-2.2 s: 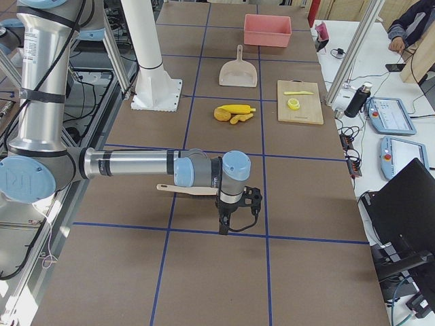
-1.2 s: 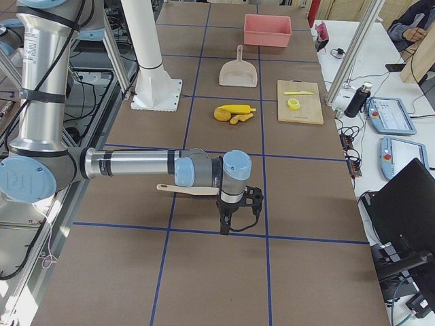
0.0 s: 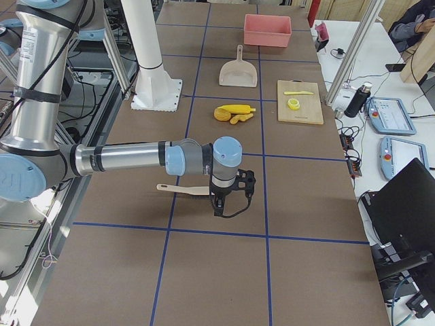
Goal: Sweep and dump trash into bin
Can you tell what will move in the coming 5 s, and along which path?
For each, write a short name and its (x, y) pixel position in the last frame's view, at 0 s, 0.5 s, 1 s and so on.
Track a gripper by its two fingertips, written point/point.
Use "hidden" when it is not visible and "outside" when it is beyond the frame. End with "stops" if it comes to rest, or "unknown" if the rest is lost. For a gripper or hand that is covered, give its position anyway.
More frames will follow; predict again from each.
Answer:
beige hand brush: (193, 190) (193, 190) (193, 190) (193, 190) (193, 190) (193, 190) (193, 190) (199, 185) (211, 177) (236, 176) (240, 165)
robot's left gripper: outside/(245, 5) outside (248, 1)/(243, 7) (249, 12)/(239, 17) (246, 32)/(234, 36) (249, 45)/(236, 47) (245, 55)/(231, 55) (245, 58)/(232, 58) (242, 59)/(236, 60) (243, 53)/(243, 53) (245, 55)/(245, 55)
robot's right gripper: (220, 191)/(218, 213) (203, 179)/(200, 199) (190, 175)/(186, 193) (185, 179)/(179, 196) (180, 183)/(175, 201) (177, 184)/(173, 199) (177, 185)/(174, 195) (177, 183)/(176, 187) (195, 174)/(194, 179) (220, 177)/(220, 182) (230, 176)/(230, 181)

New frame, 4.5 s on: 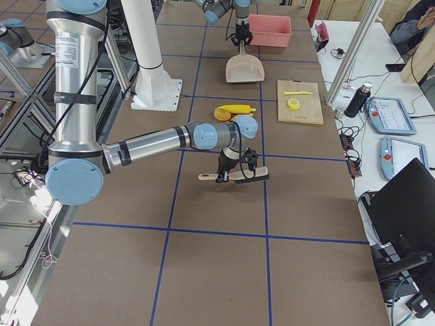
beige hand brush: (237, 176) (240, 164) (243, 153) (243, 143) (234, 137) (224, 131) (219, 126) (219, 122) (219, 121) (218, 120) (219, 114)
beige dustpan: (245, 67) (242, 71) (239, 75) (237, 79) (236, 83) (235, 88) (235, 90) stops
robot's left gripper: (243, 52)/(243, 52) (245, 55)/(244, 55) (234, 65)/(234, 65) (239, 62)/(238, 62) (233, 70)/(233, 70) (234, 73)/(234, 73) stops
robot's right gripper: (220, 177)/(221, 182) (230, 176)/(230, 181) (232, 161)/(232, 166) (223, 138)/(223, 143) (210, 124)/(210, 130) (206, 125)/(206, 130) (205, 129)/(204, 133) (204, 118)/(204, 123) (205, 122)/(205, 126) (203, 121)/(203, 126) (205, 114)/(205, 119)

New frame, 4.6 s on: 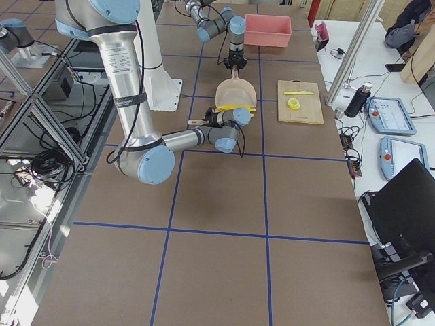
beige hand brush: (218, 120) (219, 112) (221, 103) (221, 96) (221, 92) (222, 92) (228, 102) (232, 110) (231, 116) (231, 112) (232, 105)
yellow corn cob: (237, 108) (239, 103) (242, 98) (244, 95) stops
ginger root: (242, 117) (244, 113) (246, 108) (247, 106) (245, 109) (243, 111) hidden hidden hidden hidden hidden
robot's right gripper: (202, 120)/(202, 125) (206, 112)/(206, 116) (207, 103)/(207, 107) (206, 94)/(206, 98) (205, 89)/(205, 94) (207, 87)/(207, 91) (215, 93)/(215, 97) (217, 110)/(218, 115) (214, 117)/(214, 121) (215, 113)/(216, 117) (215, 104)/(216, 108)

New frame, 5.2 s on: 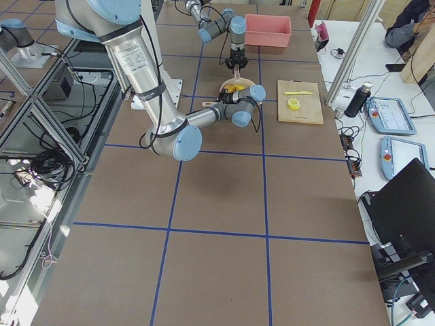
beige hand brush: (232, 103) (229, 97) (227, 91) (232, 89) (253, 101) (274, 114) (280, 129) (279, 140) (278, 151) (277, 162) (255, 169)
beige dustpan: (239, 90) (240, 90) (240, 90) (241, 90) (244, 89) (249, 86) (264, 64) (264, 44) (265, 24) (265, 4) (260, 4)
yellow corn cob: (247, 94) (248, 94) (248, 94) (249, 94) (253, 92) (257, 87) (272, 62) (271, 42) (270, 21) (268, 1) (264, 1)
yellow-brown potato: (229, 90) hidden hidden hidden hidden (238, 87) (251, 67) (253, 45) (255, 23) (257, 2) (253, 2)
ginger root: hidden hidden hidden hidden hidden (253, 93) (269, 68) (269, 47) (268, 26) (267, 4) (263, 5)
robot's left gripper: (237, 76)/(237, 76) (237, 76)/(237, 76) (237, 75)/(237, 76) (238, 75)/(238, 76) (240, 76)/(239, 76) (244, 73)/(244, 73) (251, 53)/(250, 54) (255, 30)/(255, 30) (252, 12)/(252, 12) (244, 2)/(244, 2) outside
robot's right gripper: (215, 101)/(215, 105) (212, 95)/(212, 99) (211, 91)/(211, 95) (216, 88)/(216, 92) (240, 95)/(239, 100) (260, 107)/(258, 112) (262, 127)/(262, 133) (259, 147)/(260, 153) (260, 161)/(262, 166) (260, 171)/(263, 176) (237, 168)/(239, 173)

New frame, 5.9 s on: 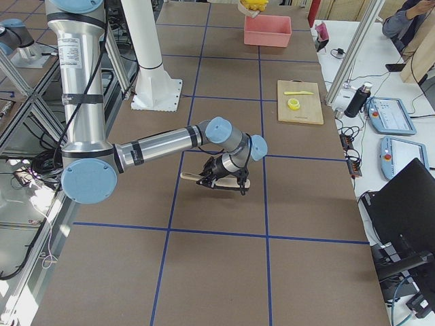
beige hand brush: (217, 181) (208, 184) (200, 187) (197, 186) (195, 185) (195, 185) (201, 188) (209, 191) (210, 195) (211, 198) (208, 198)
beige dustpan: (252, 4) (250, 3) (247, 3) (241, 2) (236, 2) (235, 2) hidden hidden hidden (263, 40) (245, 58)
yellow corn cob: (255, 1) (255, 2) (255, 3) (258, 12) (260, 21) stops
ginger root: (256, 7) (257, 9) (258, 12) (267, 22) (276, 32) (277, 33) (277, 33) (277, 33) hidden hidden (277, 33)
robot's left gripper: outside outside outside outside outside outside outside outside (257, 6)/(257, 7) (246, 34)/(246, 34) (239, 46)/(239, 46)
robot's right gripper: (199, 178)/(198, 183) (190, 179)/(189, 185) (181, 182)/(180, 187) (177, 181)/(176, 186) (176, 180)/(175, 186) (178, 180)/(177, 185) (185, 182)/(185, 187) (190, 187)/(190, 192) (193, 194)/(192, 199) (195, 192)/(194, 200) (197, 190)/(196, 203)

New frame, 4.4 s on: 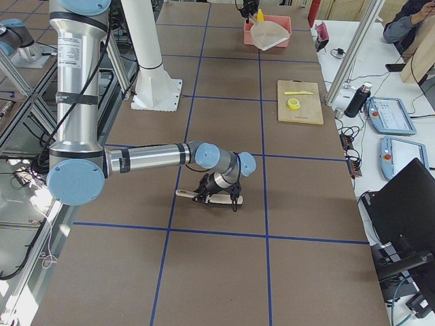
beige dustpan: (268, 34) (248, 55) (238, 61) (229, 65) (222, 69) stops
robot's left gripper: (249, 28)/(248, 28) (241, 44)/(241, 44) (233, 53)/(233, 53) (225, 57)/(225, 57) (222, 59)/(221, 59) (223, 58)/(217, 58) (226, 52)/(213, 53) (236, 38)/(225, 43) (247, 19)/(241, 26) (245, 8)/(243, 13) outside/(236, 3)
robot's right gripper: (195, 193)/(194, 200) (196, 191)/(195, 201) (209, 188)/(207, 207) (232, 196)/(231, 217) (239, 211)/(238, 234) (240, 220)/(241, 243) (242, 213)/(242, 237) (237, 209)/(237, 233) (234, 211)/(233, 235) stops

